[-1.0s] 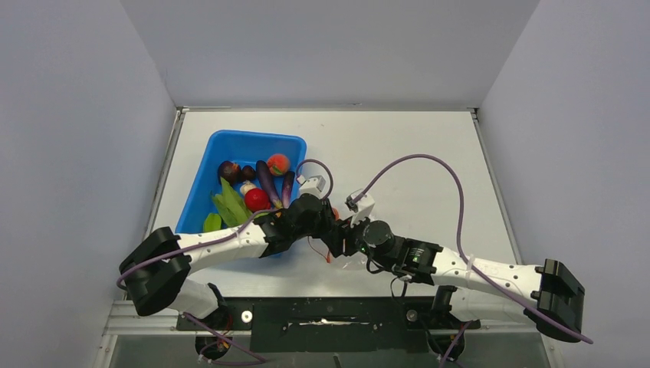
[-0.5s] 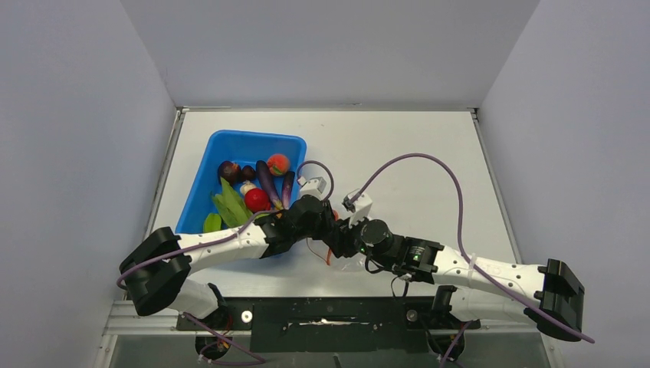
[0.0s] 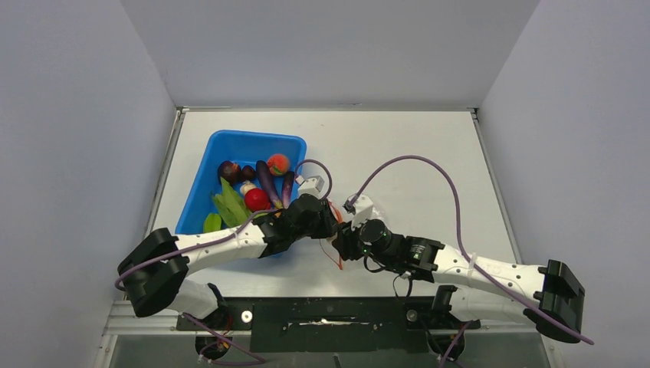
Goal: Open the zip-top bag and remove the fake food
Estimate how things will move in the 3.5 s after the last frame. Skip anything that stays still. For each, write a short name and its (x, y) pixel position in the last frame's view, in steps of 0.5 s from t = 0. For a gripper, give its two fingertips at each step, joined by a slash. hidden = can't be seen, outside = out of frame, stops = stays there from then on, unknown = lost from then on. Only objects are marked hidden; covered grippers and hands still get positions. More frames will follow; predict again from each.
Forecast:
clear zip-top bag with orange zipper: (359, 234) (365, 224) (370, 214) (372, 211) (372, 211) (376, 220) stops
white toy mushroom: hidden hidden (319, 213) (263, 187) (270, 185) stops
robot's left gripper: (335, 225)/(340, 225) (333, 221)/(337, 220) (326, 212)/(331, 211) (246, 170)/(250, 167) (271, 179)/(276, 177) (259, 182)/(280, 173) (222, 175)/(244, 162) (189, 165)/(215, 149)
robot's right gripper: (333, 242)/(343, 236) (351, 229)/(354, 228) (372, 222)/(374, 222) (375, 222)/(377, 222) (372, 223)/(374, 223) (370, 219)/(379, 218) (380, 196)/(407, 190) (423, 148)/(465, 152)

